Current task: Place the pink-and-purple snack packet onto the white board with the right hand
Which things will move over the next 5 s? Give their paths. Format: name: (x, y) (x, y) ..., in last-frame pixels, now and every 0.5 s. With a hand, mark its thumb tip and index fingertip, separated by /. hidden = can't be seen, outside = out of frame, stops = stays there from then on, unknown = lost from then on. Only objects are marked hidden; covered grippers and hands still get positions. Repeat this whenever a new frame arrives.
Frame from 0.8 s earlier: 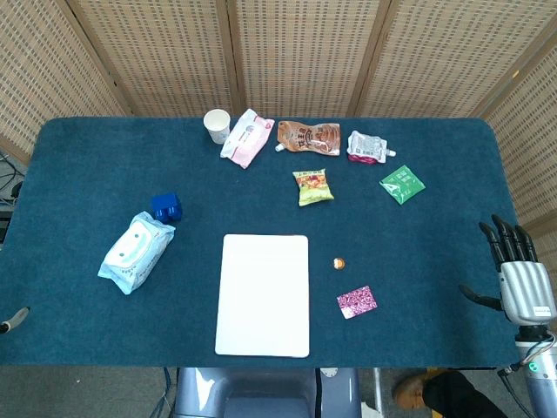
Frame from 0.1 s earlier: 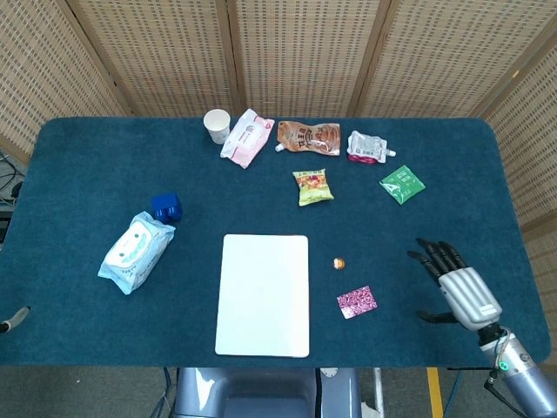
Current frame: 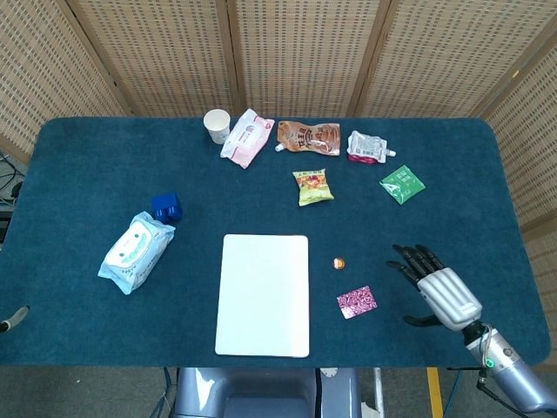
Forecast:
pink-and-purple snack packet: (357, 302) (357, 302) (357, 302) (357, 302) (357, 302) (356, 303) (346, 303) (314, 301) (284, 301) stops
left robot hand: (29, 307)/(0, 282) (24, 306)/(0, 280) (23, 305)/(0, 280) (24, 306)/(0, 280) (25, 306)/(0, 281) (25, 307)/(0, 281) (25, 307)/(0, 281) (23, 305)/(0, 280) stops
right robot hand: (404, 318)/(387, 262) (369, 322)/(344, 281) (353, 319)/(328, 284) (362, 315)/(341, 285) (363, 315)/(344, 286) (363, 315)/(346, 288) (356, 316)/(336, 286) (323, 314)/(304, 284) (291, 313)/(272, 286) (299, 304)/(281, 270) (330, 273)/(321, 239)

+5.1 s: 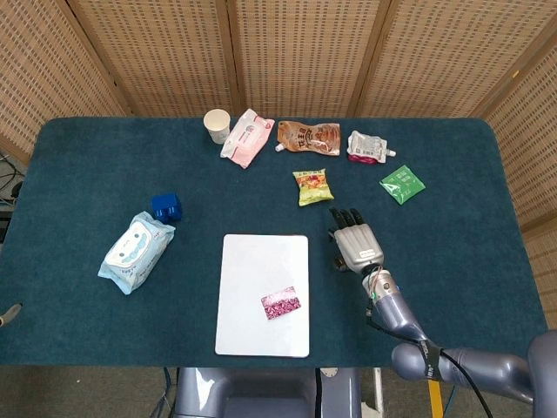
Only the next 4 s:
small round orange piece: (339, 263) (339, 263) (339, 263) (339, 263) (340, 265) (331, 270) (290, 292) (284, 298) (281, 302)
right robot hand: (337, 266)/(330, 233) (342, 274)/(331, 246) (339, 272)/(332, 252) (338, 270)/(333, 255) (339, 271)/(335, 257) (330, 276)/(324, 260) (290, 299)/(281, 281) (285, 311)/(276, 287) (283, 318)/(272, 291)

